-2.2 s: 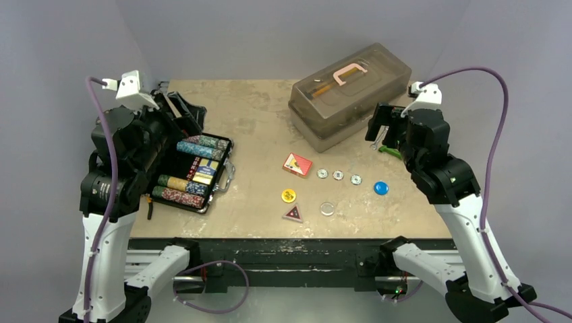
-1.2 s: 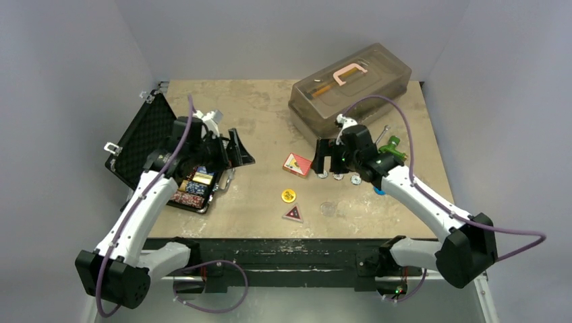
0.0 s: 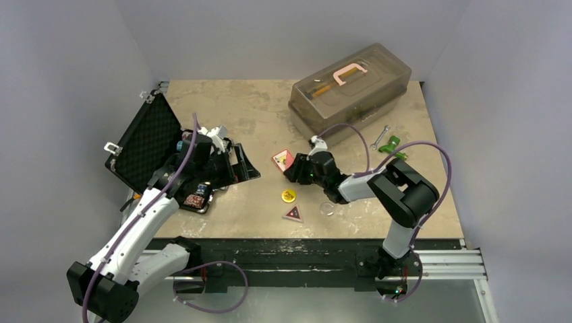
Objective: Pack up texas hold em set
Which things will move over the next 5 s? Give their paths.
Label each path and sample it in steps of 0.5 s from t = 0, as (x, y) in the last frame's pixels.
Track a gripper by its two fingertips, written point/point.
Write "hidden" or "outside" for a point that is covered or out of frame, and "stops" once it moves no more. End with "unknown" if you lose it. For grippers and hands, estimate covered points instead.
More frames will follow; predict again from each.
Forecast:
red card deck: (284, 161) (280, 161) (281, 161) (281, 161) (281, 162) (280, 163) (280, 163) (280, 163) (273, 162) (246, 164) (202, 169)
robot's left gripper: (237, 180)/(259, 174) (235, 180)/(258, 171) (258, 167)/(283, 161) (270, 161)/(293, 157) (271, 163)/(292, 161) (271, 163)/(289, 161) (271, 162)/(288, 161) (271, 162)/(288, 162) (267, 163)/(283, 165) (241, 152)/(258, 157) (187, 161)/(204, 168)
robot's right gripper: (284, 172)/(293, 172) (273, 176)/(290, 171) (300, 197)/(320, 190) (311, 196)/(333, 189) (313, 194)/(336, 188) (313, 195)/(336, 188) (313, 195)/(337, 188) stops

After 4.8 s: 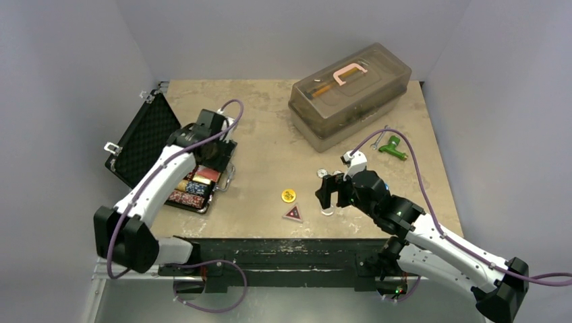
red card deck: (208, 170) (187, 167) (177, 166) stops
robot's left gripper: (204, 160)/(221, 168) (168, 153)/(185, 159) (170, 155)/(185, 163) (171, 157)/(186, 165) (174, 159)/(189, 165) (173, 161)/(189, 167) (173, 162)/(189, 167) (173, 161)/(188, 167) (163, 163)/(188, 172) (156, 149)/(185, 150) (160, 145)/(189, 135)

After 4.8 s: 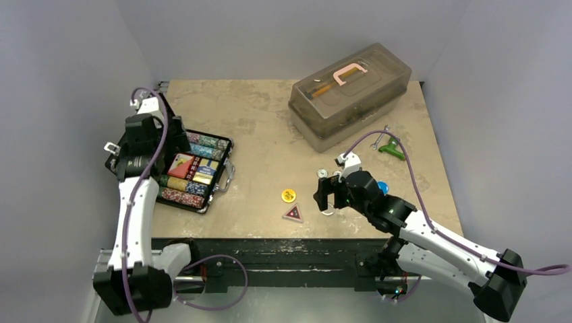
triangular all-in button: (293, 214) (293, 214) (293, 214) (293, 214) (293, 214) (293, 214) (293, 214) (292, 214) (287, 210) (250, 191) (188, 170)
robot's left gripper: (155, 146)/(185, 139) (199, 164)/(219, 155) (256, 208)/(280, 202) (284, 218)/(310, 213) (281, 214)/(306, 209) (281, 217)/(304, 213) (282, 216)/(302, 213) (282, 216)/(300, 214) (280, 213)/(297, 212) (247, 191)/(265, 190) (179, 176)/(194, 168)
robot's right gripper: (314, 195)/(339, 187) (320, 192)/(346, 187) (325, 185)/(353, 183) (331, 182)/(358, 181) stops

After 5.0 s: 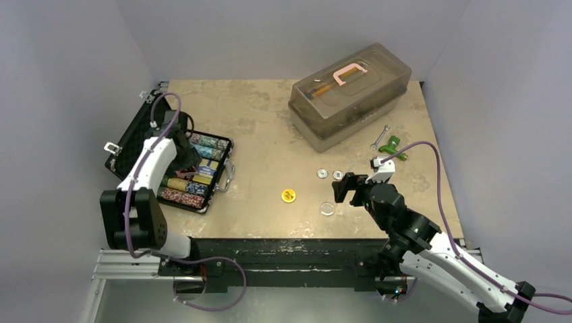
robot's left gripper: (178, 176)/(194, 167) (173, 169)/(188, 161) (172, 168)/(186, 159) (168, 170)/(189, 156) (177, 162)/(204, 149) (219, 183)/(245, 180) (265, 184)/(292, 188) (284, 197)/(306, 199) (279, 196)/(301, 199) (279, 196)/(296, 197) (280, 195)/(292, 196)

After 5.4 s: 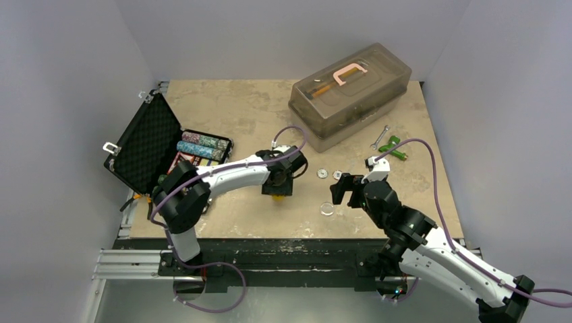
yellow round button: (278, 195) (238, 182) (238, 182) (239, 181) (243, 179) (244, 177) (244, 177) (245, 175) (233, 167) (211, 161) (206, 163)
robot's left gripper: (272, 193)/(284, 194) (234, 176)/(245, 174) (230, 182)/(250, 181) (233, 183)/(250, 180) (236, 178)/(251, 177) (237, 176)/(253, 175) (238, 175)/(250, 174) (240, 173)/(252, 172) (233, 166)/(245, 164) (199, 160)/(211, 156) (200, 165)/(212, 161)

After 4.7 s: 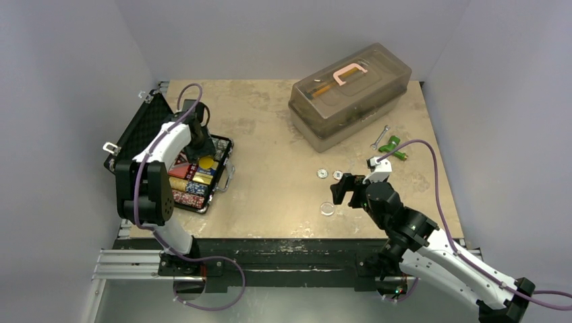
robot's left gripper: (200, 162)/(211, 158) (201, 165)/(212, 161) (195, 166)/(216, 158) (237, 152)/(258, 148) (271, 141)/(289, 145) (268, 156)/(286, 161) stops
robot's right gripper: (331, 186)/(357, 185) (331, 186)/(357, 185) (331, 186)/(357, 185) (331, 187)/(358, 188) (358, 183)/(383, 198) (377, 183)/(398, 197) (372, 181)/(390, 193) (372, 182)/(388, 193) (374, 182)/(386, 190) (374, 182)/(385, 189) (369, 178)/(379, 186)

